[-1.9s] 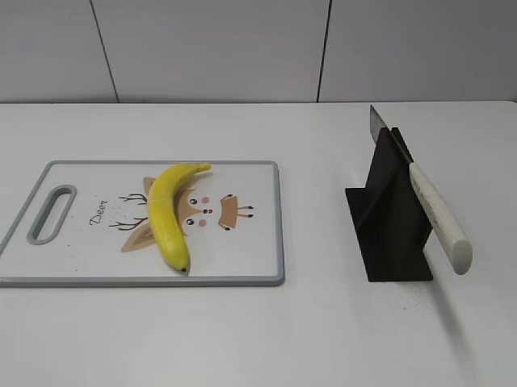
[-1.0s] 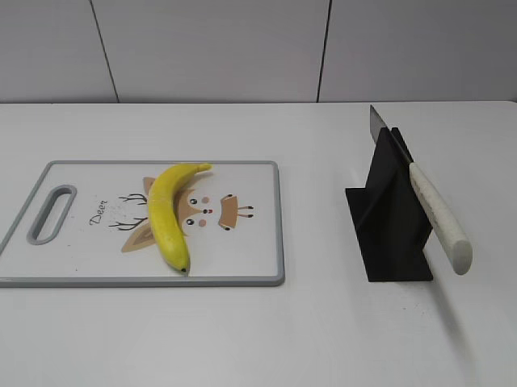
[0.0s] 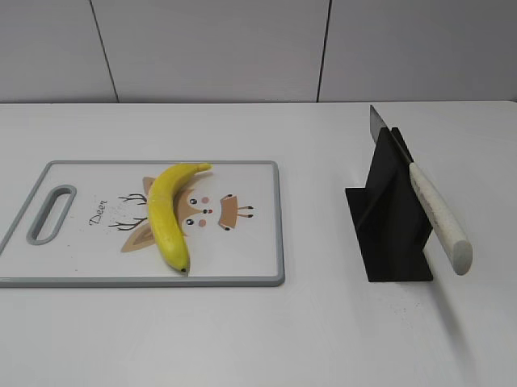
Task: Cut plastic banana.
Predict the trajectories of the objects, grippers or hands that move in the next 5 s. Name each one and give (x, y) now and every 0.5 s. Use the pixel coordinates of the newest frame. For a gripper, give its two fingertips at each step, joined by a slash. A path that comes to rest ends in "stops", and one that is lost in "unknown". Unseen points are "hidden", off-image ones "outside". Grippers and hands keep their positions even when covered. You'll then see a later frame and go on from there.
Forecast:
knife with white handle: (415, 184) (415, 184) (415, 184) (415, 184) (417, 179) (423, 167) (423, 148) (367, 121) (297, 108) (209, 116) (200, 132)
robot's left gripper: outside outside outside outside outside outside outside outside outside (3, 43)/(1, 99) (94, 102)/(84, 146)
robot's right gripper: outside outside outside (439, 190)/(496, 180) (413, 242)/(456, 234) (425, 240)/(443, 237) (437, 181)/(454, 179) (412, 152)/(421, 141) (367, 121)/(371, 109) (283, 129)/(284, 118) (252, 138)/(251, 126)

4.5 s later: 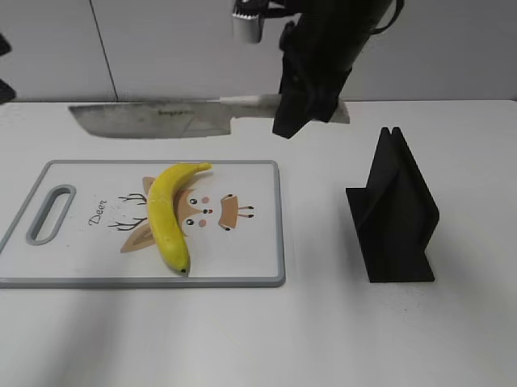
knife with white handle: (205, 116) (199, 133) (193, 149) (188, 165) (189, 166) (190, 165) (191, 159) (189, 126) (188, 92) (202, 61) (242, 35)
robot's left gripper: (10, 43)/(7, 99) (96, 103)/(86, 147) (106, 133)/(105, 137) (122, 176)/(122, 176) (153, 224)/(153, 224) (152, 218)/(152, 218) (137, 183)/(137, 183) (125, 114)/(129, 157) (95, 56)/(105, 108) (76, 38)/(78, 98) outside/(56, 39)
robot's right gripper: (281, 131)/(281, 120) (252, 138)/(251, 126) (248, 135)/(248, 124) (251, 180)/(251, 169) (265, 219)/(265, 209) (265, 219)/(265, 209) (259, 179)/(260, 169) (260, 137)/(261, 124) (258, 113)/(261, 98) (266, 87)/(268, 75) (289, 75)/(296, 64)

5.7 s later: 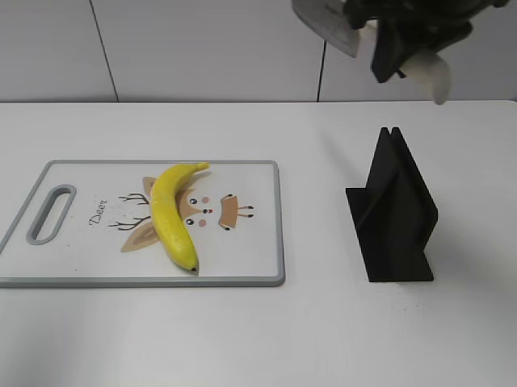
knife with white handle: (367, 39) (444, 65) (441, 126) (438, 141) (436, 155) (426, 175) (420, 181) (418, 183) stops
robot's right gripper: (377, 71)/(393, 68) (461, 100)/(481, 99) (448, 159)/(466, 159) (442, 180)/(461, 180) (441, 188)/(460, 189) (429, 215)/(446, 216) (414, 219)/(442, 220) (427, 193)/(488, 190) (515, 256)/outside outside outside

